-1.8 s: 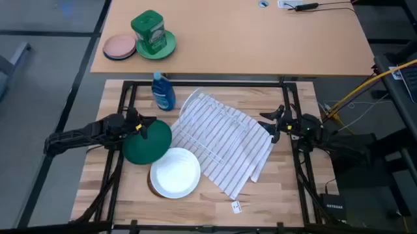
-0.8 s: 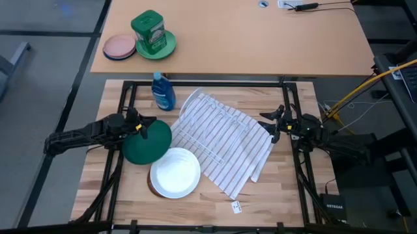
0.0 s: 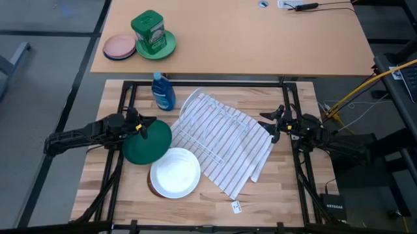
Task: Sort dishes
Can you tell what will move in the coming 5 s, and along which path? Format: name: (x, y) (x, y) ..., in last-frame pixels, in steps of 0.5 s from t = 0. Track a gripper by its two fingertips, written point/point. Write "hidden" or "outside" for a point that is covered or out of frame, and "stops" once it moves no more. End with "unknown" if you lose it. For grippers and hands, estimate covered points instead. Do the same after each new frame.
robot's right gripper: (258, 122)/(260, 114) (258, 121)/(260, 114) (267, 112)/(266, 107) (272, 108)/(270, 103) (258, 115)/(256, 108) (224, 133)/(220, 125) (199, 139)/(201, 131) (195, 161)/(201, 157) (196, 168)/(203, 165) (193, 169)/(200, 168) (192, 170)/(197, 168)

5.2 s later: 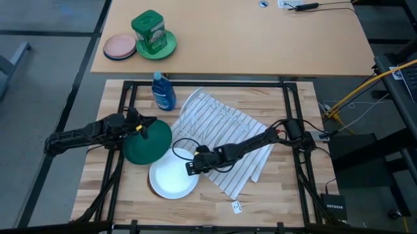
white plate: (174, 174) (170, 175) (174, 180) (177, 173) (174, 164) (171, 152) (172, 136) (172, 125) (171, 126) (174, 120) (176, 111)
robot's left gripper: (157, 118)/(157, 118) (157, 118)/(157, 118) (158, 118)/(158, 118) (158, 117)/(158, 117) (154, 118)/(154, 119) (143, 125)/(141, 129) (143, 124)/(140, 132) (142, 122)/(139, 130) (122, 122)/(114, 128) (137, 135)/(128, 138) (149, 129)/(143, 130)
robot's right gripper: (192, 169)/(194, 168) (189, 168)/(189, 168) (191, 168)/(191, 168) (191, 160)/(191, 159) (188, 147)/(188, 146) (186, 138)/(186, 137) (185, 118)/(185, 118) (183, 113)/(183, 113) (180, 117)/(180, 116) (182, 113)/(182, 112) (180, 110)/(179, 110)

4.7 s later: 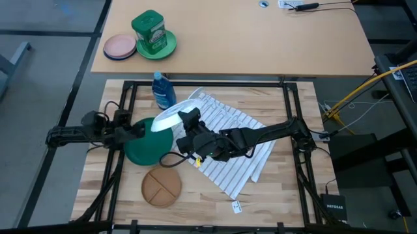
white plate: (177, 115) (176, 108) (176, 101) (172, 96) (167, 95) (166, 96) (166, 98) (170, 106) (174, 112) (175, 115) (175, 115)
robot's left gripper: (144, 137)/(137, 138) (149, 128)/(143, 128) (151, 120)/(145, 119) (151, 114)/(145, 112) (146, 107)/(141, 106) (145, 104)/(140, 104) (146, 105)/(140, 104) (152, 111)/(148, 108) (155, 115)/(152, 111) stops
robot's right gripper: (180, 111)/(180, 111) (180, 110)/(179, 109) (176, 99)/(176, 99) (171, 93)/(171, 93) (167, 96)/(167, 96) (163, 102)/(163, 102) (162, 105)/(161, 105) (162, 114)/(162, 114) (162, 126)/(162, 126) (164, 130)/(163, 129) (164, 129)/(164, 129)

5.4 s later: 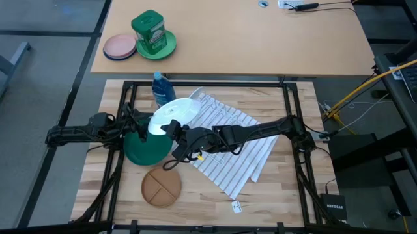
white plate: (174, 116) (173, 118) (171, 121) (171, 123) (171, 124) (171, 124) (171, 124) (171, 122) (168, 117) (167, 116) (165, 116)
robot's left gripper: (156, 121)/(153, 114) (157, 121)/(153, 115) (158, 123)/(155, 116) (160, 126)/(158, 120) (160, 126)/(158, 120) (160, 127)/(158, 120) (160, 128)/(158, 121) (159, 126)/(157, 118) (152, 119)/(150, 113) (150, 115)/(149, 111) (148, 112)/(147, 109)
robot's right gripper: (163, 129)/(163, 128) (161, 133)/(161, 133) (160, 136)/(160, 136) (160, 136)/(160, 136) (160, 136)/(160, 136) (160, 136)/(160, 135) (160, 135)/(160, 135) (160, 134)/(160, 134) (157, 125)/(157, 125) (157, 121)/(157, 121) (157, 120)/(157, 119)

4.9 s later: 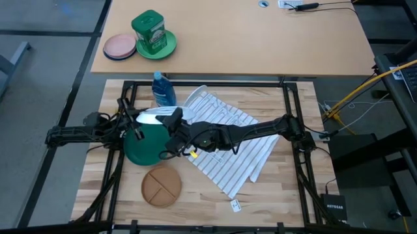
white plate: (166, 116) (165, 116) (165, 117) (164, 114) (164, 112) (164, 112) (162, 111) (161, 109) (160, 110) (154, 108) (150, 116)
robot's left gripper: (148, 112)/(147, 110) (147, 111)/(146, 109) (147, 111)/(146, 110) (147, 109)/(146, 107) (146, 108)/(145, 107) (146, 108)/(145, 107) (146, 108)/(145, 106) (144, 107)/(143, 105) (140, 109)/(139, 108) (132, 113)/(130, 112) (128, 126)/(126, 126)
robot's right gripper: (157, 120)/(157, 119) (158, 119)/(158, 118) (158, 119)/(158, 118) (164, 111)/(164, 110) (166, 109)/(166, 108) (165, 110)/(165, 109) (165, 113)/(165, 108) (168, 111)/(170, 106) (179, 104)/(183, 98) (192, 98)/(197, 93) (210, 79)/(217, 73)

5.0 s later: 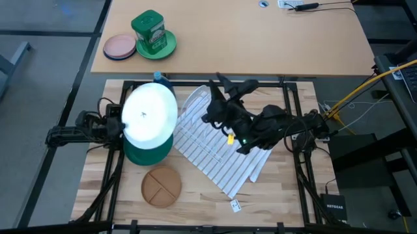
white plate: (150, 116) (137, 132) (135, 138) (133, 145) (132, 146) (132, 146) (132, 146) (132, 146) (134, 144) (140, 139) (144, 135)
robot's left gripper: (128, 126)/(126, 126) (122, 143)/(120, 144) (122, 150)/(121, 151) (119, 154)/(118, 155) (120, 153)/(118, 154) (120, 153)/(118, 154) (120, 153)/(118, 154) (120, 153)/(118, 154) (123, 154)/(121, 155) (127, 151)/(125, 152) (132, 145)/(130, 147)
robot's right gripper: (210, 79)/(217, 73) (206, 86)/(210, 80) (204, 91)/(207, 85) (221, 104)/(223, 96) (233, 107)/(236, 101) (239, 118)/(242, 112) stops

